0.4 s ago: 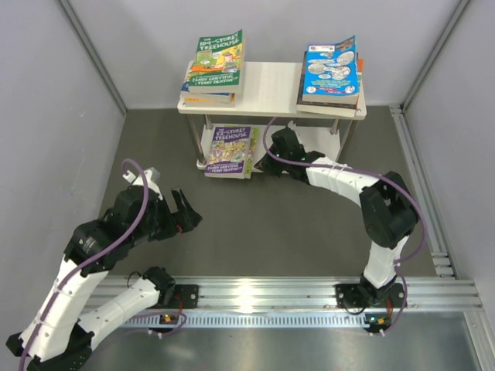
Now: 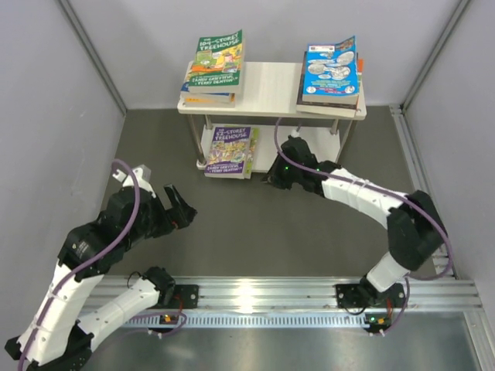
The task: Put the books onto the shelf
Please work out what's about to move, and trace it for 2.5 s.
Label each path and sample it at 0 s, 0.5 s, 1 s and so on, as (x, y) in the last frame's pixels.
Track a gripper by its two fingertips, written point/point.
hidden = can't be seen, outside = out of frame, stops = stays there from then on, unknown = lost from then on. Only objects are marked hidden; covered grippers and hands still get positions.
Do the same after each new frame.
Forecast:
robot's left gripper: (168, 220)/(195, 211) (178, 184)/(208, 179) (154, 204)/(181, 201) (159, 194)/(182, 189) (163, 183)/(187, 180) (163, 183)/(187, 180)
robot's right gripper: (261, 180)/(262, 181) (295, 188)/(314, 185) (334, 188)/(358, 186) (318, 182)/(347, 182) (318, 190)/(348, 188) (344, 184)/(372, 184)

